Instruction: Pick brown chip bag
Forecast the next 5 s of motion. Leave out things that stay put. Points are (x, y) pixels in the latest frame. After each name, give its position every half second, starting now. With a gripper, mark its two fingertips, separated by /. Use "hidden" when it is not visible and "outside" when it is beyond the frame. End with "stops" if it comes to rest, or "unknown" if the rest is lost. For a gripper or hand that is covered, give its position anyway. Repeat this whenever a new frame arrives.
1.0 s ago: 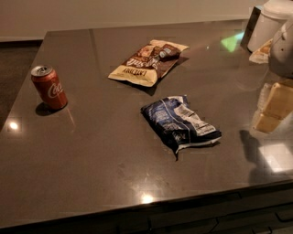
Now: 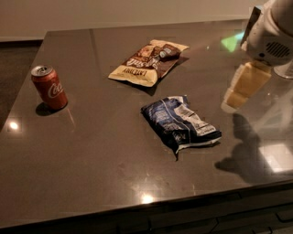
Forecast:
robot gripper with tan fingers: (227, 109)/(243, 47) (203, 90)/(232, 39) (179, 76)/(215, 37) (165, 75)/(206, 39) (161, 75)/(203, 40) (150, 78)/(198, 48) (139, 80)/(189, 55) (130, 82)/(179, 62) (124, 83)/(172, 66) (129, 83)/(166, 71) (135, 82)/(159, 76)

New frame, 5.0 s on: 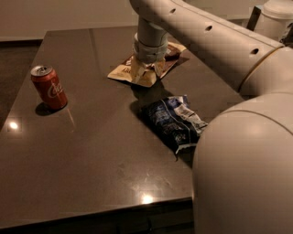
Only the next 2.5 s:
brown chip bag: (147, 63) (146, 63) (144, 62) (137, 58) (129, 48) (128, 37)
robot gripper with tan fingers: (135, 82)/(159, 76) (139, 82)/(153, 77) (141, 82)/(147, 79) (136, 73)/(141, 71) (128, 59)/(133, 56) (126, 45)/(132, 42)

